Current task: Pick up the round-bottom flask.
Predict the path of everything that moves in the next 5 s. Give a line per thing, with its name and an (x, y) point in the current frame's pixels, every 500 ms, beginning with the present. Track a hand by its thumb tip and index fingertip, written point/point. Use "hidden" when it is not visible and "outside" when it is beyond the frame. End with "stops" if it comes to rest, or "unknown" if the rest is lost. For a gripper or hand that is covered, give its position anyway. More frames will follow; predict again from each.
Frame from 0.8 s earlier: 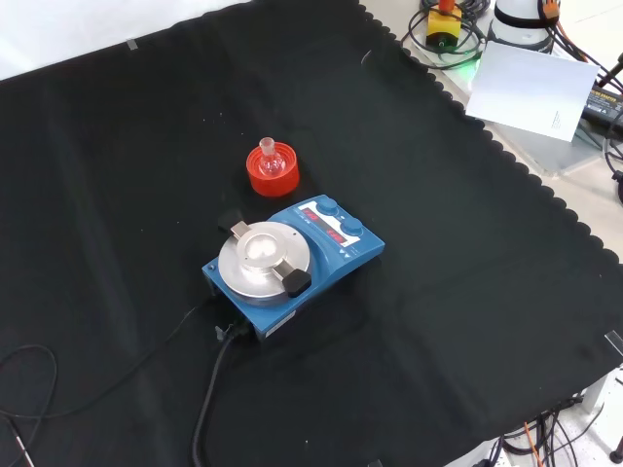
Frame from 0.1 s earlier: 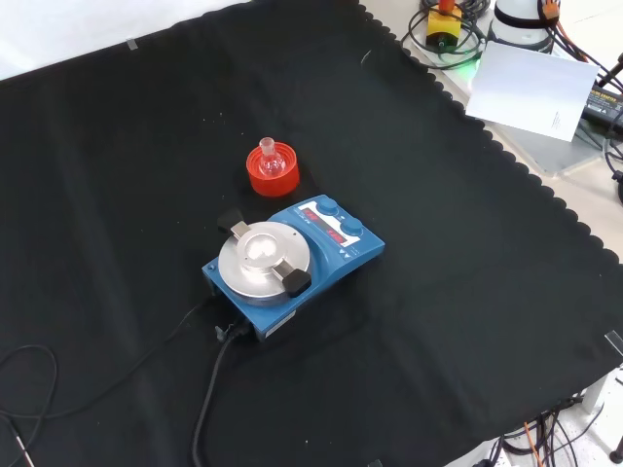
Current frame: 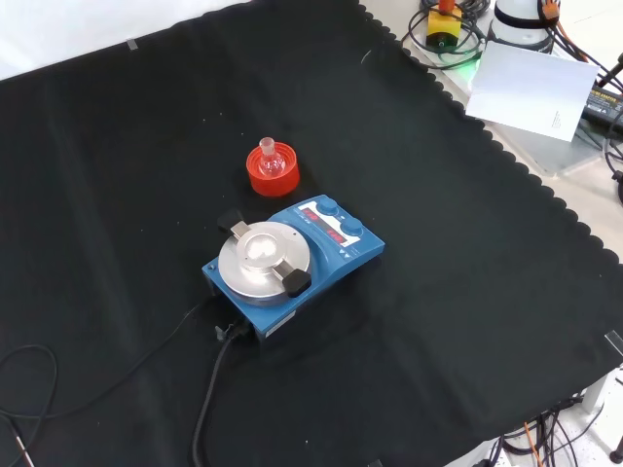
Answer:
white robot hand: outside outside outside (275, 36)/(226, 27) (283, 65)/(233, 56) (289, 90)/(238, 81) (291, 104)/(239, 96) (293, 128)/(242, 124) (292, 136)/(240, 130) (290, 141)/(241, 137) (287, 146)/(242, 143)

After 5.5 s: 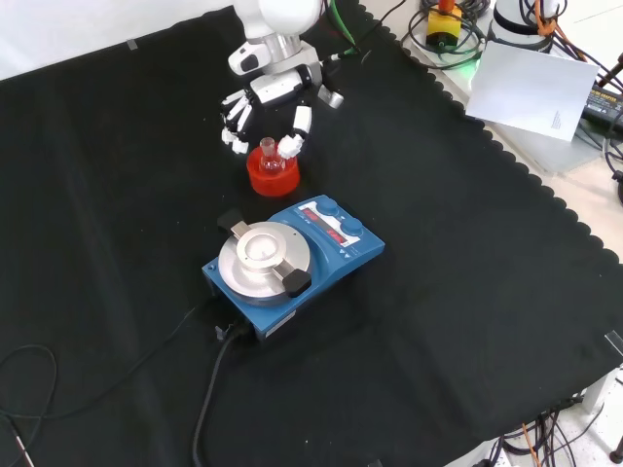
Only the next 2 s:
white robot hand: (285, 151)/(242, 149) (283, 151)/(247, 148) (281, 151)/(251, 147) (278, 149)/(253, 146) (279, 147)/(255, 142)

